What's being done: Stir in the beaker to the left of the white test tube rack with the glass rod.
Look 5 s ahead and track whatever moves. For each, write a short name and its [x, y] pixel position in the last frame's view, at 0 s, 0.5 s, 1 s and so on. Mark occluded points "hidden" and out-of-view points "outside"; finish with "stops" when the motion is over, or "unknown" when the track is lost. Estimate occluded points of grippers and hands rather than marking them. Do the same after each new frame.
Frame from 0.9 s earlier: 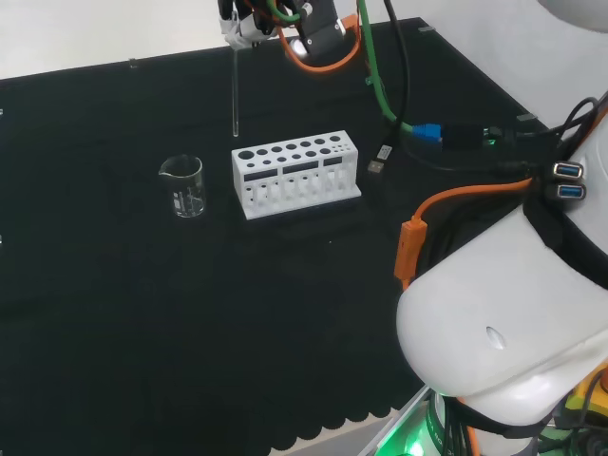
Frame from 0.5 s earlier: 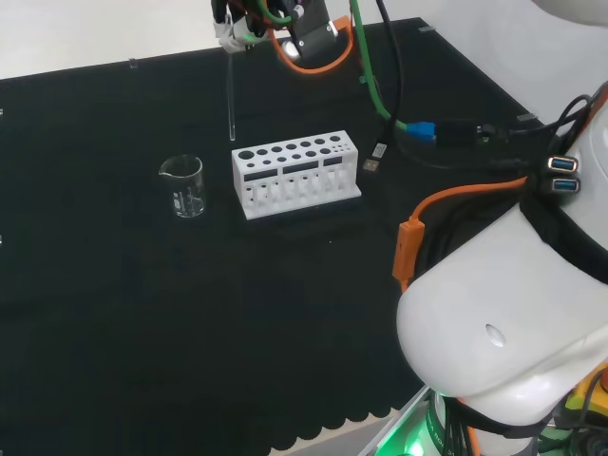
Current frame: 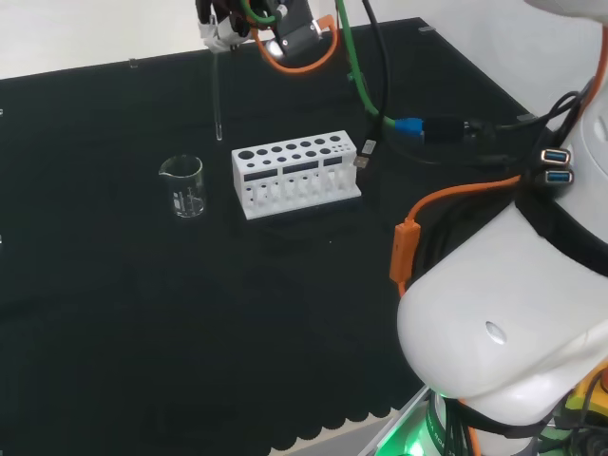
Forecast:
glass rod: [216, 74] [193, 84] [177, 94] [175, 101] [183, 117] [180, 135] [174, 139] [182, 134] [192, 135] [181, 140] [171, 145]
robot's hand: [224, 38] [197, 41] [181, 56] [181, 63] [192, 78] [187, 100] [179, 101] [188, 94] [204, 97] [189, 109] [177, 107]

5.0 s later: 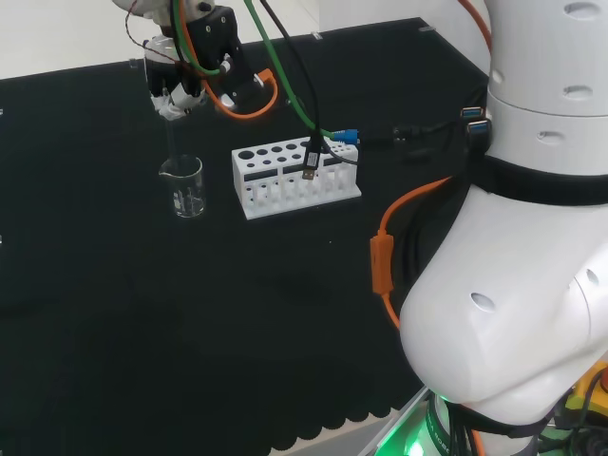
glass rod: [171, 145] [183, 141] [196, 137] [188, 144] [181, 150] [172, 150] [167, 149] [161, 142] [170, 144] [180, 146] [188, 147]
robot's hand: [177, 107] [189, 98] [207, 98] [204, 105] [186, 113] [178, 112] [172, 111] [161, 103] [181, 94] [190, 100] [194, 109]

